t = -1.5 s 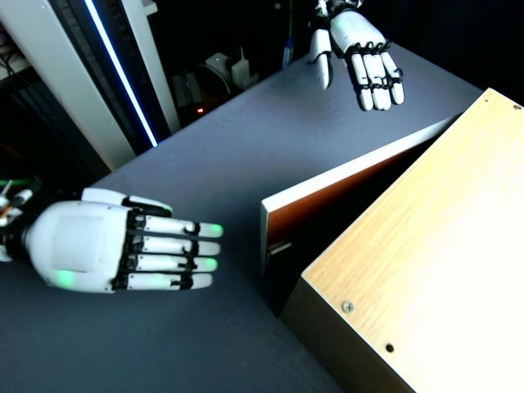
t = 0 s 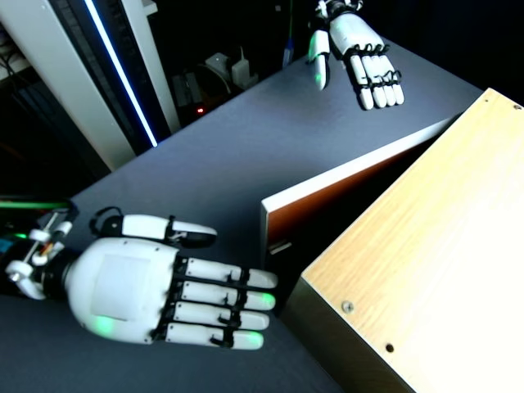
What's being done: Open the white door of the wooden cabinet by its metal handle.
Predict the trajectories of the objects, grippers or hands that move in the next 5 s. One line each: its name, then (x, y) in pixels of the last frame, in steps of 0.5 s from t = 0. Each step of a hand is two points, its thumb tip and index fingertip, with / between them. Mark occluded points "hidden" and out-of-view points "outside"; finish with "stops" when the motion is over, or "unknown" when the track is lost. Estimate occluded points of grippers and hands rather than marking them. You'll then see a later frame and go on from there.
white cabinet door with brown inner face: (343, 199) (340, 190) (337, 181) (334, 165) (334, 148) (340, 131) (345, 125) (349, 119) (355, 114) (358, 112) (359, 111)
left robot hand: (215, 235)/(275, 281) (218, 211)/(281, 247) (220, 187)/(286, 213) (215, 154)/(283, 168) (207, 130)/(274, 136) (212, 105)/(276, 102) (220, 91)/(284, 80) (228, 77)/(292, 59) (238, 62)/(300, 40) (241, 56)/(302, 33) (235, 75)/(300, 57)
right robot hand: (321, 88)/(368, 108) (322, 89)/(368, 108) (322, 89)/(368, 108) (325, 89)/(371, 105) (330, 84)/(378, 98) (329, 75)/(383, 88) (331, 73)/(380, 83) (332, 70)/(377, 79) (335, 70)/(379, 79) (337, 70)/(383, 80) (336, 67)/(383, 76)

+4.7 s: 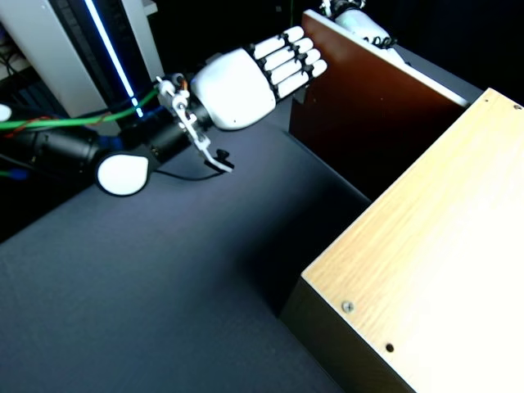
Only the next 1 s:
left robot hand: (242, 55)/(302, 32) (227, 100)/(294, 90) (192, 144)/(251, 154)
right robot hand: (337, 70)/(384, 80) (336, 64)/(383, 74) (340, 59)/(389, 70)

